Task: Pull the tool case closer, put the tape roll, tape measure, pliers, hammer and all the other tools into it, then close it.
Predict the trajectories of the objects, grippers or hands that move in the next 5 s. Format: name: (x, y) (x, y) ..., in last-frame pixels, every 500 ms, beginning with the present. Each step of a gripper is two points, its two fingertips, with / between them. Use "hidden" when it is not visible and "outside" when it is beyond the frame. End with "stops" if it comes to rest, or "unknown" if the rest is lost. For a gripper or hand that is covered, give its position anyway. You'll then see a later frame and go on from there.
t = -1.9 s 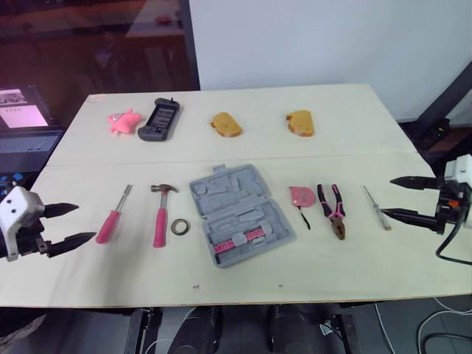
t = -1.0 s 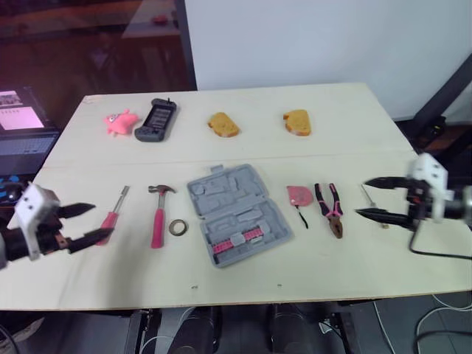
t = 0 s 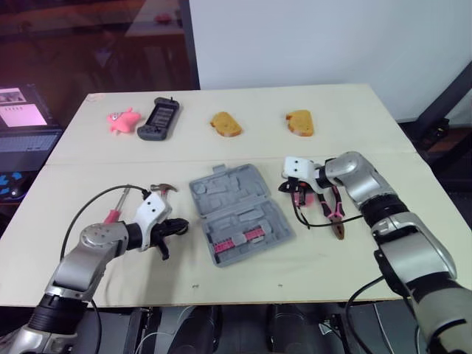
grey plastic tool case: (240, 215) (240, 215) (238, 215) (239, 220) (237, 228) (235, 233) (230, 241) (231, 246) (234, 251) (236, 255) (237, 259)
left gripper: (188, 222)/(189, 224) (195, 223)/(196, 224) (203, 219)/(201, 222) (204, 221)/(202, 223) (199, 225)/(198, 228) (197, 230)/(195, 232) (193, 237)/(191, 238) (194, 241)/(192, 243) (196, 245)/(194, 246) (198, 248)/(196, 250) (198, 252)/(197, 254)
right gripper: (279, 188)/(279, 190) (273, 193)/(273, 195) (266, 196)/(266, 198) (266, 203)/(266, 204) (265, 214)/(265, 216) (264, 223)/(264, 224) (260, 231)/(261, 232) (262, 236)/(263, 237) (266, 240)/(266, 242) (269, 245)/(269, 246) (269, 248)/(269, 249)

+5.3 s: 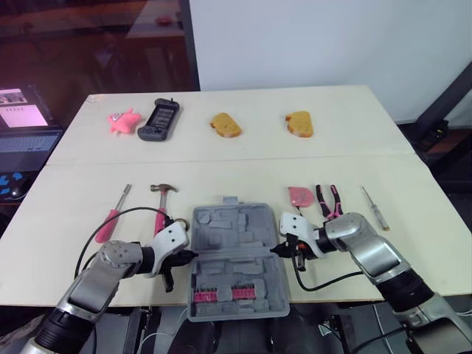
left gripper: (198, 254)/(197, 256) (197, 261)/(196, 263) (191, 258)/(190, 260) (136, 240)/(144, 251) (62, 222)/(84, 244) (47, 217)/(73, 238) (88, 216)/(111, 242) (126, 216)/(144, 244) (147, 218)/(158, 239) (168, 220)/(172, 233) (185, 217)/(183, 225)
right gripper: (270, 249)/(270, 251) (269, 256)/(269, 258) (277, 254)/(277, 256) (327, 234)/(322, 246) (378, 207)/(366, 232) (375, 191)/(362, 216) (322, 173)/(316, 204) (281, 160)/(279, 195) (283, 167)/(278, 200) (285, 173)/(276, 206) (285, 181)/(274, 213)

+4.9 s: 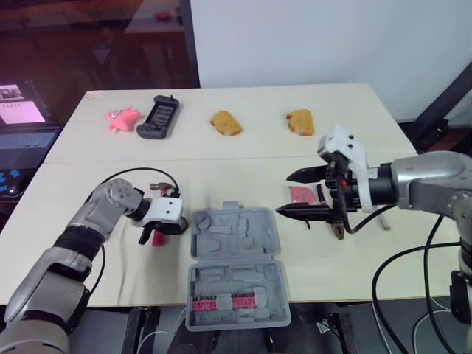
black tape roll: (180, 226) (182, 199) (201, 221) stops
left gripper: (184, 222)/(183, 229) (186, 199)/(184, 206) (204, 222)/(201, 229) (207, 222)/(204, 229) (205, 223)/(202, 231) (208, 215)/(204, 227) (206, 194)/(206, 210) (209, 208)/(210, 217) (203, 208)/(206, 218) (181, 186)/(189, 208) (78, 202)/(100, 221)
right gripper: (286, 178)/(275, 210) (280, 191)/(271, 225) (282, 201)/(273, 234) (281, 203)/(272, 235) (282, 202)/(272, 233) (282, 200)/(273, 232) (284, 197)/(274, 228) (282, 196)/(274, 228) (289, 196)/(280, 227) (308, 199)/(296, 225) (372, 197)/(354, 219)

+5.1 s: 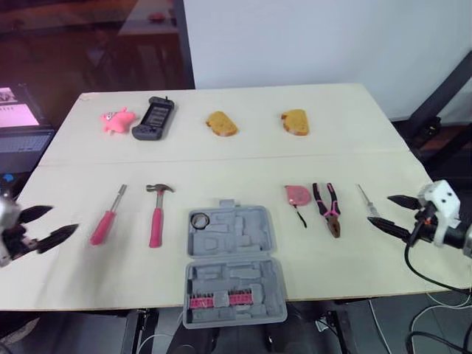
pink tape measure: (299, 195) (299, 195) (299, 195) (299, 195) (299, 195) (299, 195) (299, 195) (299, 214) (301, 244) (301, 265) (301, 265)
left gripper: (53, 207)/(79, 225) (41, 206)/(69, 224) (133, 175)/(150, 204) (189, 187)/(197, 223) (190, 197)/(199, 233) (186, 196)/(195, 233) (184, 198)/(193, 235) (191, 201)/(199, 239) (196, 203)/(203, 241) (198, 204)/(203, 242) (191, 218)/(194, 260)
right gripper: (387, 197)/(367, 218) (373, 191)/(355, 212) (326, 194)/(312, 220) (311, 208)/(291, 227) (304, 207)/(289, 218) (300, 206)/(288, 214) (299, 207)/(297, 209) (302, 231)/(299, 233) (301, 265)/(299, 268) (308, 288)/(302, 295) (323, 271)/(313, 300)

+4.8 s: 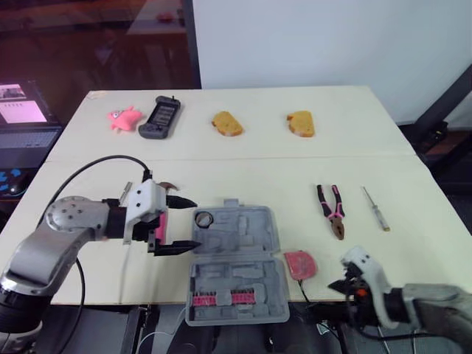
pink tape measure: (301, 265) (301, 265) (301, 265) (294, 245) (286, 225) (273, 218) (255, 218) (252, 217) (250, 215) stops
left gripper: (198, 205)/(202, 243) (181, 238)/(183, 285) (173, 245)/(176, 292) (165, 239)/(172, 283) (157, 233)/(167, 274) (150, 237)/(166, 274) (150, 235)/(169, 271) (154, 235)/(173, 270) (162, 232)/(179, 269) (168, 230)/(183, 266) (169, 225)/(182, 263)
right gripper: (327, 286)/(306, 308) (316, 247)/(323, 288) (294, 242)/(303, 278) (287, 226)/(293, 259) (280, 210)/(283, 240) (269, 205)/(271, 231) (252, 206)/(255, 229) (250, 206)/(252, 229) (249, 195)/(250, 221) (249, 183)/(249, 209) (249, 191)/(249, 208)

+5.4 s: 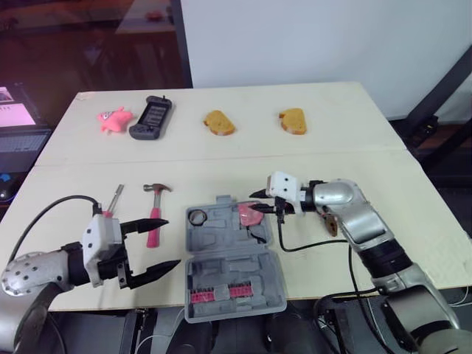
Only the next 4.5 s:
left gripper: (169, 221)/(181, 260) (165, 225)/(178, 263) (131, 231)/(148, 264) (77, 240)/(101, 262) (23, 248)/(54, 260) (98, 221)/(116, 246) (172, 195)/(178, 231) (180, 194)/(184, 234) (169, 197)/(176, 237) (169, 196)/(176, 237)
right gripper: (249, 196)/(249, 207) (250, 207)/(249, 217) (285, 209)/(279, 220) (341, 206)/(327, 218) (398, 202)/(376, 217) (377, 211)/(352, 223) (357, 220)/(329, 230) (344, 218)/(319, 228) (336, 218)/(316, 225) (331, 216)/(324, 221)

